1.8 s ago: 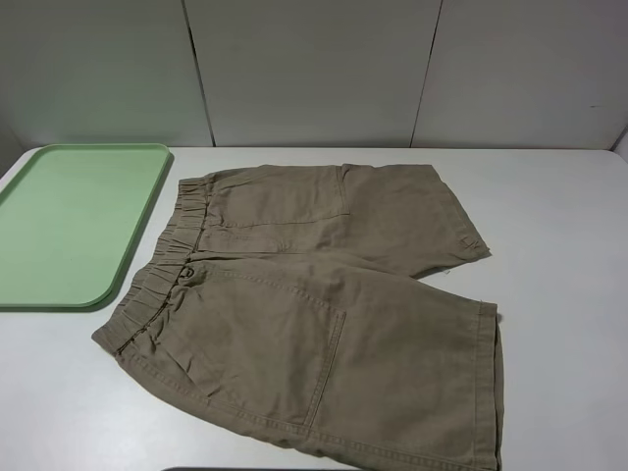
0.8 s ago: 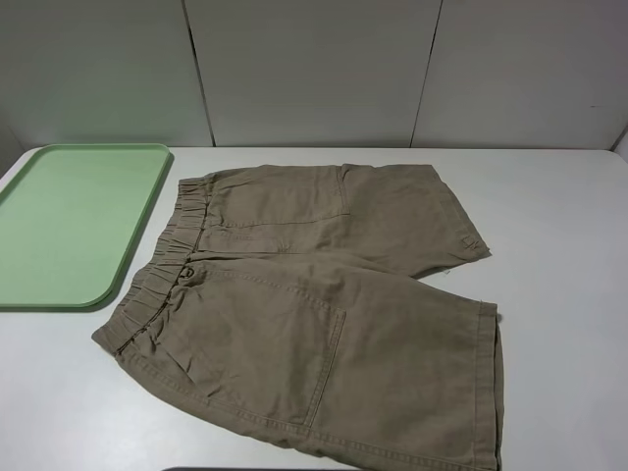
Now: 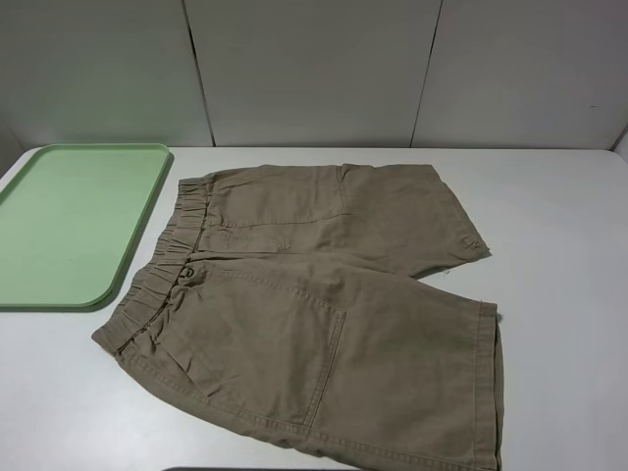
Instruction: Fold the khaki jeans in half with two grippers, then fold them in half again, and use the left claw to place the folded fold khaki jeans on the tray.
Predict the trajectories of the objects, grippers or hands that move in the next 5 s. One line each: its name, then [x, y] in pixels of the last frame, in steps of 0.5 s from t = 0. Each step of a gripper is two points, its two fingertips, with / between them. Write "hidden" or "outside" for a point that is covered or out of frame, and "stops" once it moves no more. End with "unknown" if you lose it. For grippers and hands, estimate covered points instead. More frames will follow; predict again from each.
left gripper: outside outside [69, 350]/[57, 256] [92, 372]/[105, 288] [111, 379]/[137, 300] [121, 376]/[151, 301] [110, 378]/[149, 305] [113, 384]/[157, 313] [118, 382]/[158, 317] [128, 362]/[147, 332] [134, 350]/[140, 341]
right gripper: outside outside [463, 385]/[499, 297] [438, 445]/[459, 357] [447, 469]/[464, 390] [445, 469]/[462, 396] [441, 469]/[459, 398] [437, 469]/[454, 404] [429, 469]/[444, 415] [425, 461]/[433, 434] [421, 453]/[424, 444]

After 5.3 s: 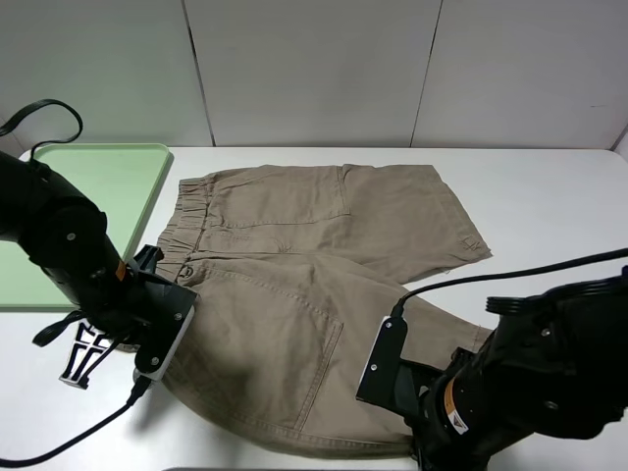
khaki shorts: [326, 306] [326, 305] [320, 294] [308, 287] [303, 288] [320, 269] [322, 251] [312, 248] [306, 245] [305, 248] [304, 251]
left gripper: [134, 350]/[140, 341] [136, 339]/[141, 331] [140, 312]/[146, 302] [113, 290]/[118, 280] [74, 284]/[78, 275] [95, 273]/[99, 263] [157, 223]/[159, 215] [178, 208]/[177, 200] [179, 206]/[177, 199] [178, 211]/[166, 192] [180, 222]/[157, 188]
right gripper: [419, 450]/[422, 441] [417, 442]/[420, 433] [414, 391]/[417, 381] [418, 353]/[421, 344] [422, 309]/[426, 300] [437, 238]/[441, 229] [434, 178]/[439, 170] [422, 185]/[427, 177] [415, 185]/[420, 177] [414, 194]/[426, 175] [428, 197]/[447, 162]

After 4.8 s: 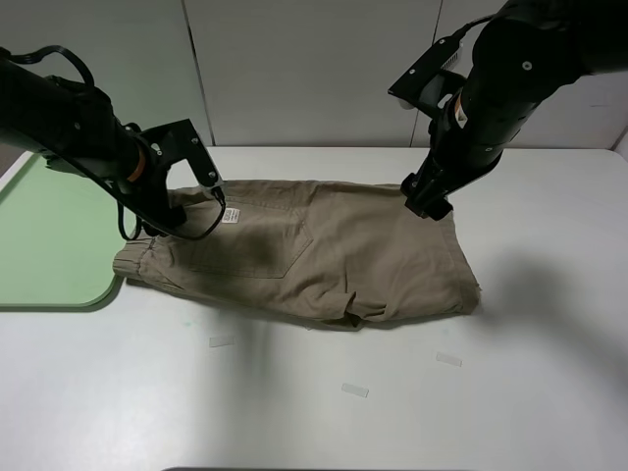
left gripper: [180, 222]/[157, 188] [180, 222]/[157, 188] [172, 194]/[140, 159] [168, 177]/[131, 139] [163, 169]/[124, 128] [162, 167]/[122, 126] [162, 167]/[122, 126] [165, 172]/[112, 138] [178, 192]/[96, 174] [208, 225]/[133, 215] [238, 247]/[166, 242]
right gripper: [416, 210]/[435, 177] [445, 178]/[466, 139] [577, 131]/[605, 87] outside outside outside outside outside outside outside outside

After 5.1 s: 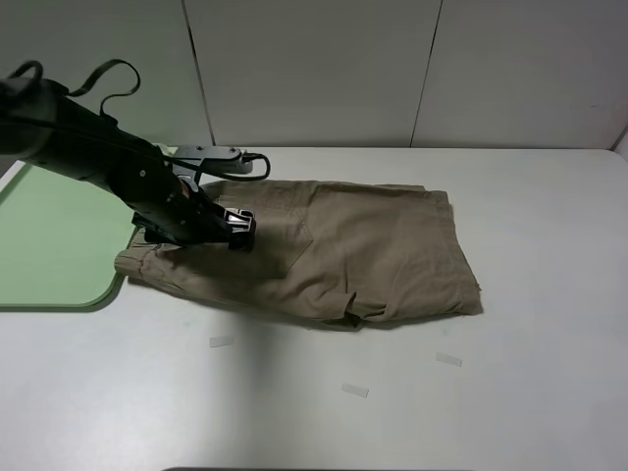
khaki shorts: [305, 251] [319, 250] [322, 250] [322, 250] [322, 250] [322, 250] [324, 250] [309, 245] [267, 238] [268, 236] [291, 243]
left gripper: [245, 250]/[173, 246] [274, 245]/[202, 238] [259, 206]/[186, 203] [221, 218]/[149, 221] [215, 240]/[146, 242] [211, 243]/[156, 244] [203, 239]/[177, 240] [186, 214]/[173, 214] [139, 180]/[128, 180] [172, 162]/[161, 162] [236, 176]/[226, 177]

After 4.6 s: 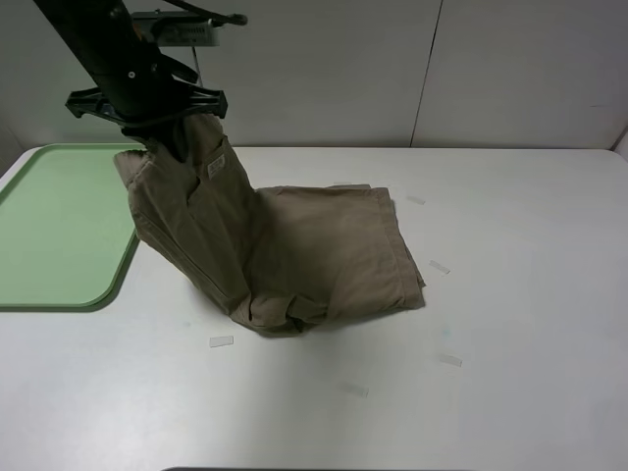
khaki shorts: [271, 236] [296, 245] [321, 253] [331, 254] [334, 251] [334, 251] [334, 251] [334, 251] [334, 251] [331, 251] [246, 243]
left gripper: [185, 160]/[174, 160] [249, 181]/[239, 181] [314, 201]/[303, 202] [354, 195]/[316, 198] [364, 175]/[286, 180] [307, 187]/[227, 191] [284, 220]/[209, 227] [291, 232]/[230, 243] [291, 239]/[251, 246] [279, 240]/[267, 243] [209, 213]/[199, 214]

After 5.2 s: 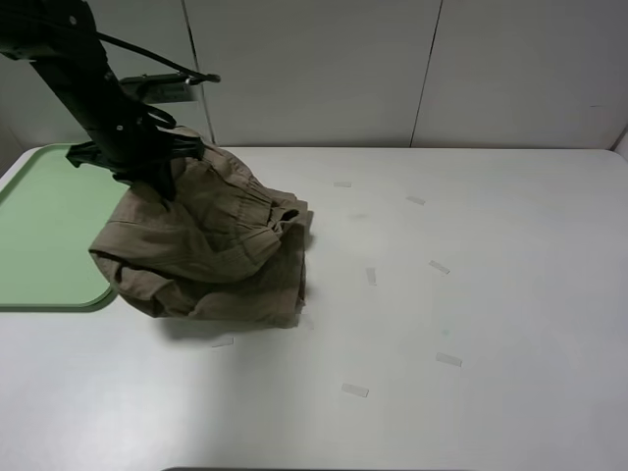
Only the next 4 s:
khaki shorts: [204, 238] [128, 234] [74, 211] [62, 218] [59, 224] stops
left gripper: [174, 199]/[164, 200] [100, 198]/[89, 198] [34, 185]/[24, 185] [25, 197]/[14, 197] [43, 187]/[0, 191] outside outside outside outside

